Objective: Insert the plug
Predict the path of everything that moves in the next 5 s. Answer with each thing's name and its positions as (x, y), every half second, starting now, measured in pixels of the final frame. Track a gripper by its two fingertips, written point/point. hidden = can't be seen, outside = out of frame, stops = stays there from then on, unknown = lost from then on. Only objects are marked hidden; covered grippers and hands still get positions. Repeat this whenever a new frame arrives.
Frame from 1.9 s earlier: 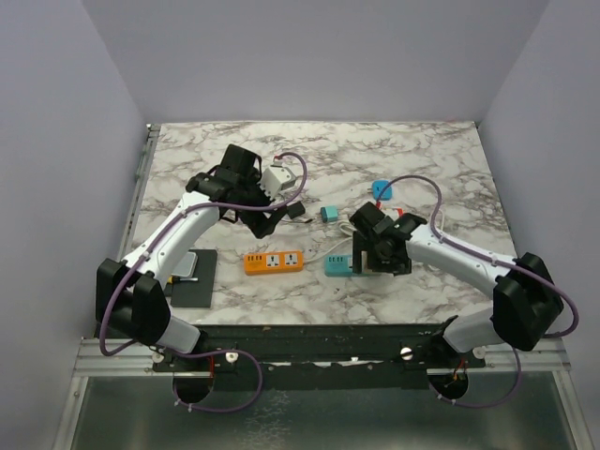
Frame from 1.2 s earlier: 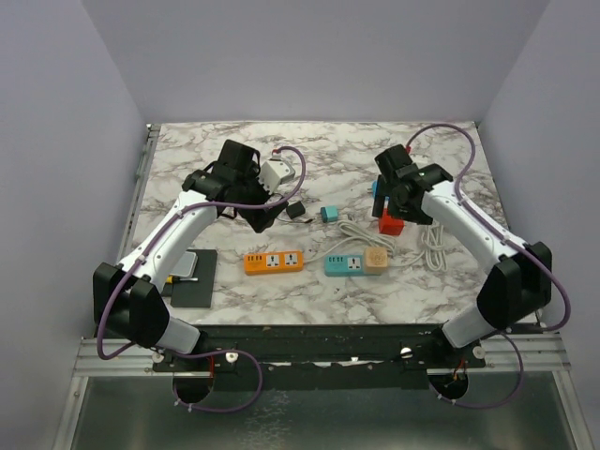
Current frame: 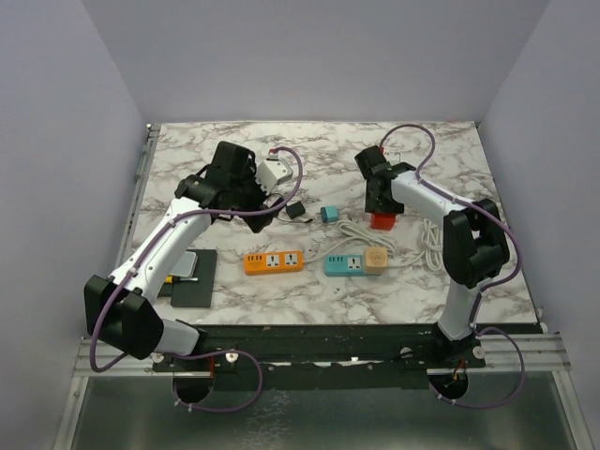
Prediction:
red cube adapter: (382, 217) (356, 190) (324, 180) (316, 177) (308, 174) (299, 173) (289, 179) (287, 179) (296, 181) (302, 184) (310, 202)
robot's left gripper: (251, 195)/(271, 222) (265, 185)/(279, 218) (284, 179)/(290, 219) (293, 173)/(301, 215) (287, 164)/(304, 204) (277, 158)/(298, 201) (289, 161)/(300, 187) (280, 160)/(293, 187) (287, 163)/(298, 188) (291, 168)/(302, 196) (284, 180)/(299, 220)
robot's right gripper: (379, 211)/(396, 212) (354, 186)/(372, 187) (326, 175)/(338, 176) (311, 174)/(319, 174) (307, 173)/(313, 175) (307, 168)/(306, 170) (298, 173)/(295, 175) (300, 150)/(317, 146) (281, 187)/(310, 175) (284, 185)/(304, 177) (332, 193)/(352, 191)

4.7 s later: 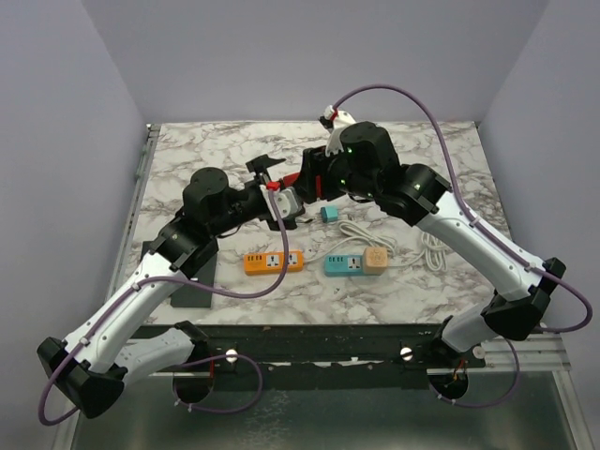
red cube adapter: (305, 186) (313, 213) (322, 240) (326, 247) (330, 249) (326, 252) (308, 254) (298, 255) stops
robot's left gripper: (287, 161)/(303, 201) (273, 191)/(288, 225) (240, 225)/(253, 250) (245, 246)/(251, 268) (251, 258)/(254, 277) (253, 258)/(257, 286) (231, 199)/(250, 216) (219, 200)/(244, 210) (217, 203)/(243, 212) stops
robot's right gripper: (295, 185)/(316, 178) (333, 210)/(351, 207) (320, 237)/(336, 235) (313, 246)/(333, 245) (319, 247)/(339, 246) (317, 247)/(337, 245) (294, 251)/(314, 245) (285, 256)/(305, 250) (286, 255)/(307, 249) (286, 257)/(306, 251) (282, 259)/(302, 252)

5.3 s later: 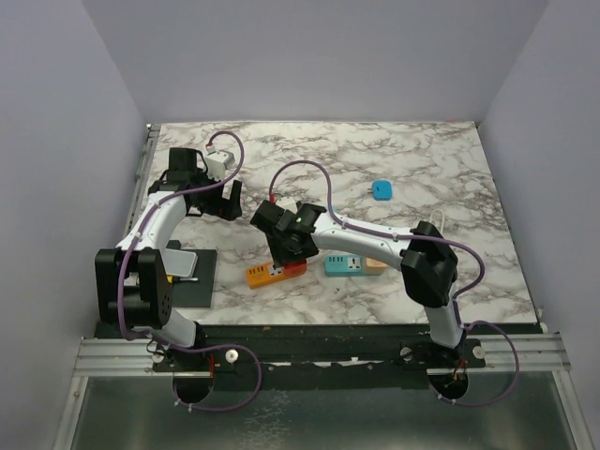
black corded plug adapter: hidden hidden hidden hidden (295, 210) (295, 210) (295, 210) (294, 209) (289, 205) (286, 191) (293, 172)
robot's left gripper: (215, 203)/(241, 212) (215, 203)/(241, 212) (213, 200)/(240, 210) (213, 198)/(239, 208) (212, 191)/(239, 202) (231, 188)/(255, 200) (277, 190)/(292, 208) (289, 207)/(296, 221) (286, 208)/(290, 215) (284, 180)/(288, 188) (291, 172)/(293, 183)
robot's right gripper: (284, 262)/(304, 256) (284, 264)/(304, 257) (285, 264)/(304, 258) (286, 265)/(306, 259) (284, 269)/(314, 257) (294, 219)/(328, 211) (348, 219)/(378, 218) (354, 214)/(381, 215) (356, 213)/(374, 214) (337, 193)/(359, 194) (303, 165)/(324, 171)

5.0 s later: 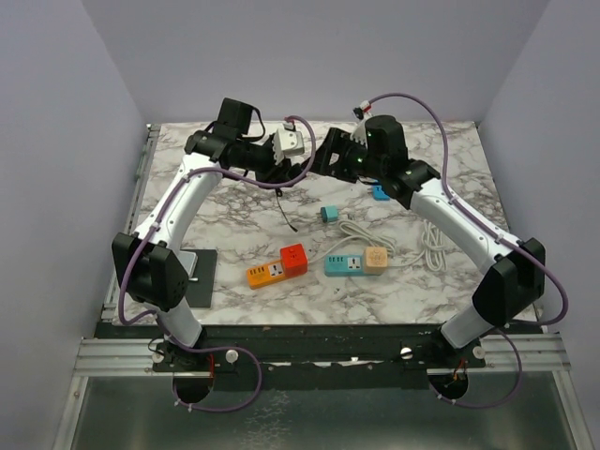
black corded plug adapter: (292, 172) (300, 170) (296, 172) (287, 175) (281, 174) (279, 171) (277, 168) (276, 169) (275, 171) (273, 171) (269, 177)
robot's left gripper: (292, 172)/(294, 183) (294, 174)/(296, 185) (291, 163)/(297, 194) (269, 163)/(267, 203) (274, 155)/(274, 180) (275, 161)/(276, 173) (277, 157)/(277, 171) (275, 161)/(276, 177) (276, 158)/(276, 179) (275, 162)/(274, 181) (273, 173)/(272, 193)
robot's right gripper: (303, 165)/(323, 171) (293, 168)/(306, 172) (298, 172)/(300, 173) (294, 166)/(297, 169) (286, 168)/(288, 172) (285, 163)/(286, 168) (284, 160)/(286, 165) (282, 162)/(283, 167) (281, 163)/(282, 168) (279, 163)/(281, 168) (276, 167)/(278, 171)

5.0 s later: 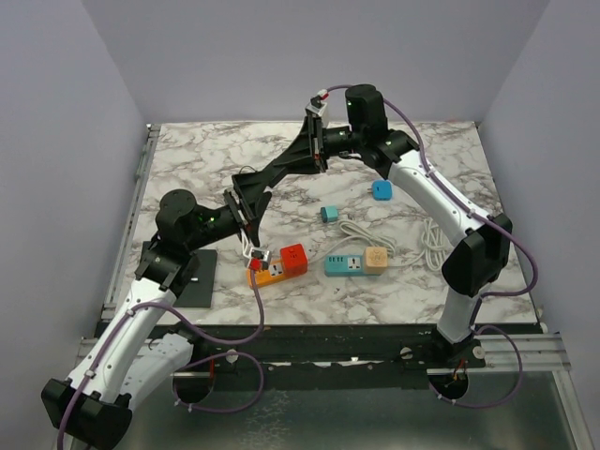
black corded plug adapter: (269, 177) (268, 182) (264, 192) (255, 217) (251, 246) (255, 257) hidden hidden hidden hidden hidden
robot's left gripper: (273, 173)/(272, 193) (273, 175)/(274, 186) (269, 169)/(271, 177) (259, 195)/(261, 204) (251, 244)/(251, 252) (261, 261)/(261, 269) (270, 265)/(271, 273) (272, 265)/(272, 273) (273, 268)/(273, 275) stops
robot's right gripper: (276, 167)/(278, 171) (274, 175)/(277, 180) (280, 165)/(290, 185) (320, 178)/(340, 185) (317, 214)/(341, 210) (318, 213)/(343, 206) (321, 210)/(348, 205) stops

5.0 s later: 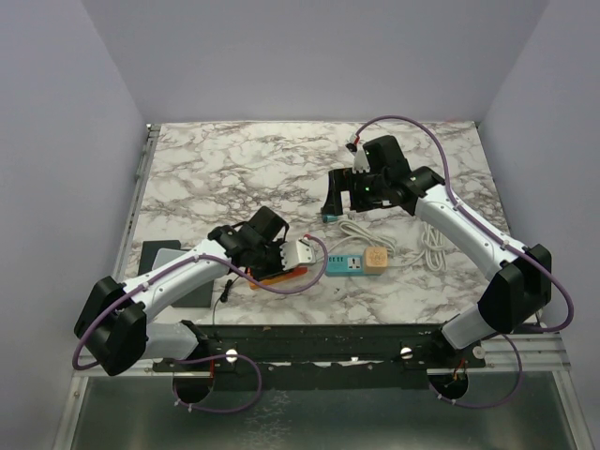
robot's left gripper: (272, 270)/(273, 278) (274, 270)/(275, 278) (274, 270)/(275, 278) (274, 270)/(275, 278) (276, 271)/(276, 279) (277, 270)/(277, 278) (275, 269)/(275, 277) (264, 267)/(263, 285) (261, 266)/(263, 289) (266, 254)/(271, 276) (270, 255)/(273, 269)
robot's right gripper: (324, 211)/(350, 207) (325, 216)/(351, 212) (325, 216)/(351, 212) (324, 218)/(349, 213) (323, 218)/(347, 214) (322, 214)/(346, 210) (320, 217)/(343, 214) stops

